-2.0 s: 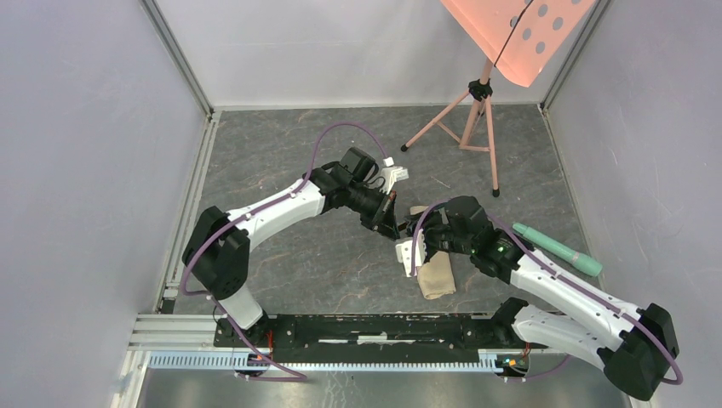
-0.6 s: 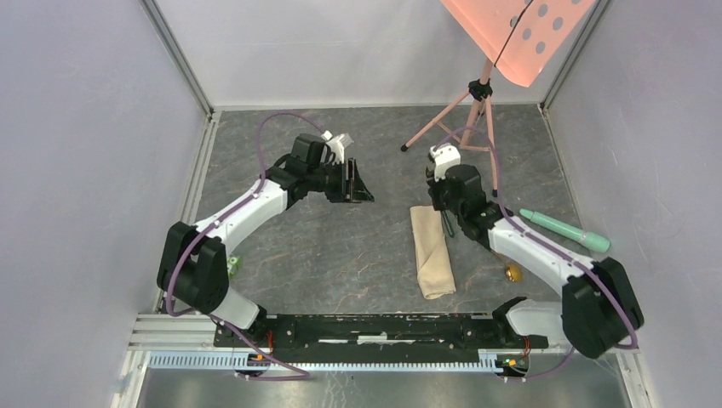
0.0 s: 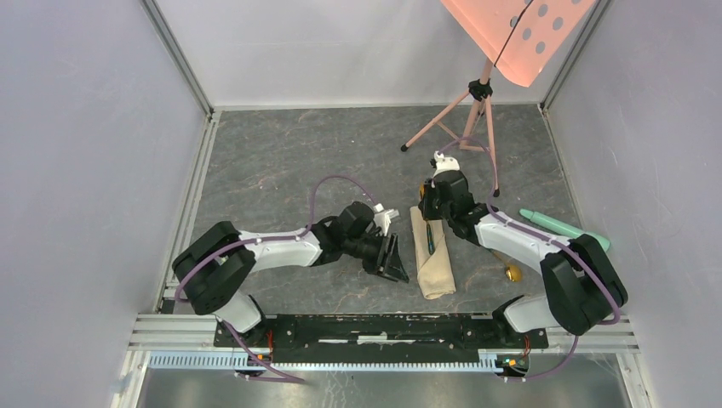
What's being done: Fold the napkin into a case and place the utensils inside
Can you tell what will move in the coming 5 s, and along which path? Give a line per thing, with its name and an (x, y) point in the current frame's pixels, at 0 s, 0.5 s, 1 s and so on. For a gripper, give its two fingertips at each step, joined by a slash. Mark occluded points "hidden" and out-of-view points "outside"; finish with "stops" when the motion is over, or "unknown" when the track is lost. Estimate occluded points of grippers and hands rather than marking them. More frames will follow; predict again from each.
gold knife with green handle: (426, 220) (426, 229) (426, 239) (426, 246) (426, 248) stops
gold spoon with green handle: (496, 254) (496, 254) (496, 254) (496, 254) (496, 254) (496, 254) (496, 254) (496, 253) (493, 253) (478, 232) (441, 202)
robot's left gripper: (399, 278)/(408, 279) (417, 293)/(425, 294) (417, 298)/(424, 297) (422, 297)/(427, 296) (423, 296)/(425, 296) (420, 295)/(426, 294) (401, 284)/(411, 286) (369, 221)/(378, 226) (363, 231)/(373, 236) (371, 230)/(382, 231) (390, 219)/(397, 209)
robot's right gripper: (422, 204)/(425, 204) (422, 217)/(425, 217) (424, 227)/(427, 227) (423, 233)/(426, 233) (422, 237)/(425, 237) (417, 234)/(431, 234) (444, 213)/(462, 201) (476, 235)/(491, 228) (477, 238)/(482, 236) (483, 200)/(483, 200) (449, 180)/(449, 180)

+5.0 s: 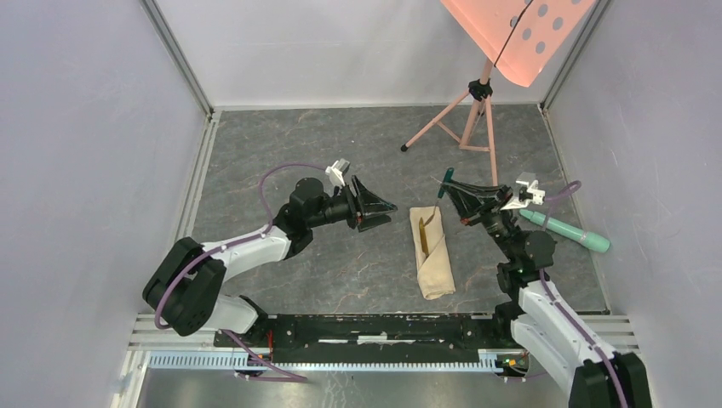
gold spoon with green handle: (438, 200) (416, 200) (415, 194) (422, 198) (406, 208) (380, 219) (374, 227) (373, 229) (376, 232) (417, 213) (428, 210)
robot's left gripper: (391, 218)/(397, 208) (395, 213)/(394, 199) (397, 216)/(396, 204) (396, 207)/(396, 207) (368, 195)/(368, 195) (350, 201)/(350, 201) (345, 208)/(345, 208) (346, 208)/(346, 208) (344, 208)/(350, 209) (383, 261)/(390, 260) (423, 293)/(428, 291)
robot's right gripper: (445, 180)/(445, 180) (422, 186)/(422, 186) (424, 178)/(424, 178) (424, 180)/(426, 176) (416, 208)/(444, 191) (384, 198)/(397, 182) (362, 217)/(369, 209) (357, 226)/(363, 221) (362, 221)/(362, 221) (413, 200)/(413, 200) (424, 199)/(424, 199)

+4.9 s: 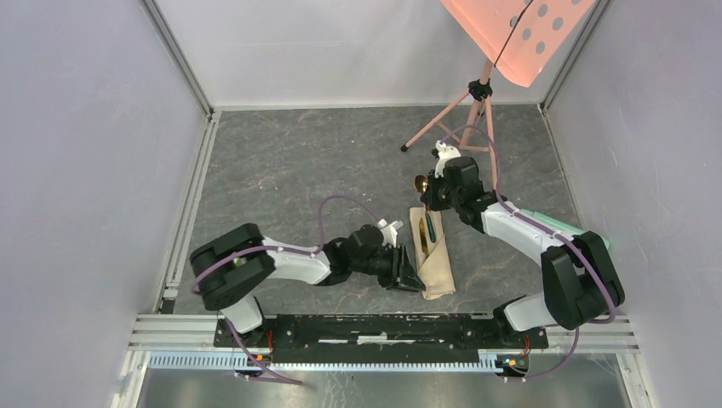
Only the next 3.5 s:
gold spoon with green handle: (428, 208) (431, 222) (432, 231) (433, 242) (434, 248) stops
robot's left gripper: (420, 289)/(425, 288) (431, 299)/(435, 297) (430, 300)/(433, 298) (430, 299)/(433, 298) (429, 298)/(434, 296) (413, 287)/(420, 284) (341, 200)/(362, 212) (234, 161)/(256, 174)
robot's right gripper: (423, 197)/(423, 197) (428, 212)/(428, 212) (429, 222)/(429, 222) (433, 233)/(433, 233) (434, 238)/(437, 238) (431, 222)/(450, 221) (490, 186)/(527, 175) (577, 191)/(628, 179)

